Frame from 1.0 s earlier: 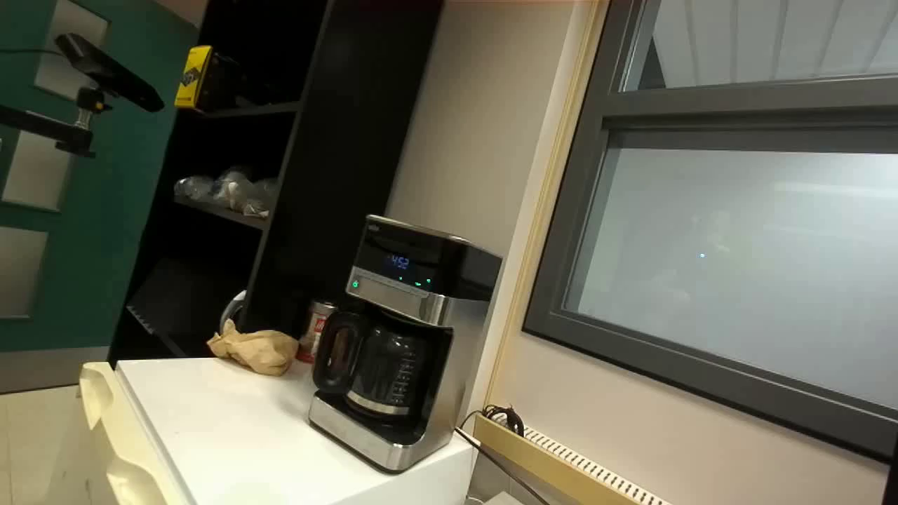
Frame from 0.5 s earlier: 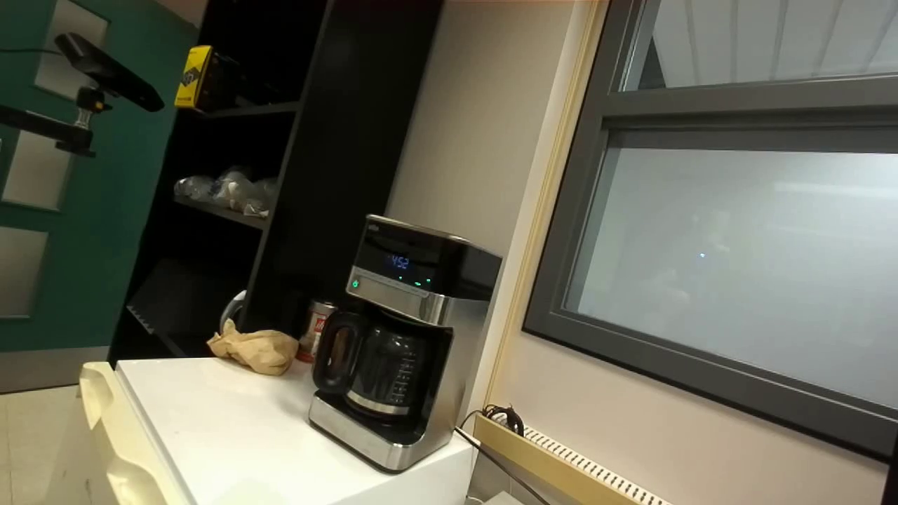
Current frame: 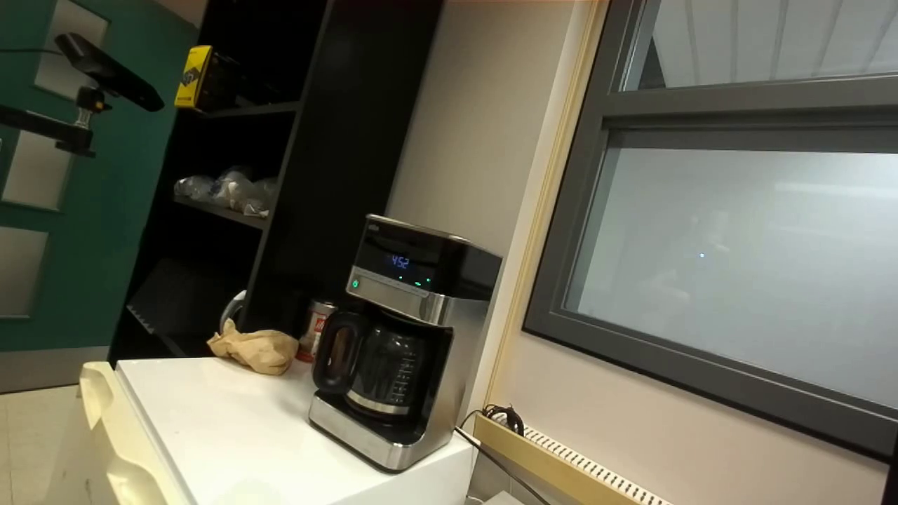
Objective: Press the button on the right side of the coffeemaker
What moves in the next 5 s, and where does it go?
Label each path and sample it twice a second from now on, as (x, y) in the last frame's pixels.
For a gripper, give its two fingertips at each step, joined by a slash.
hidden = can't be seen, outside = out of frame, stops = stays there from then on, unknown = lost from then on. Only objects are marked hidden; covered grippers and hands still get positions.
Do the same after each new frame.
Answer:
black robot gripper: outside outside outside outside (299, 234)/(316, 236) (326, 246)/(340, 247) (362, 262)/(374, 263) (399, 278)/(407, 280) (411, 290)/(419, 291) (417, 298)/(424, 301) (417, 299)/(424, 302)

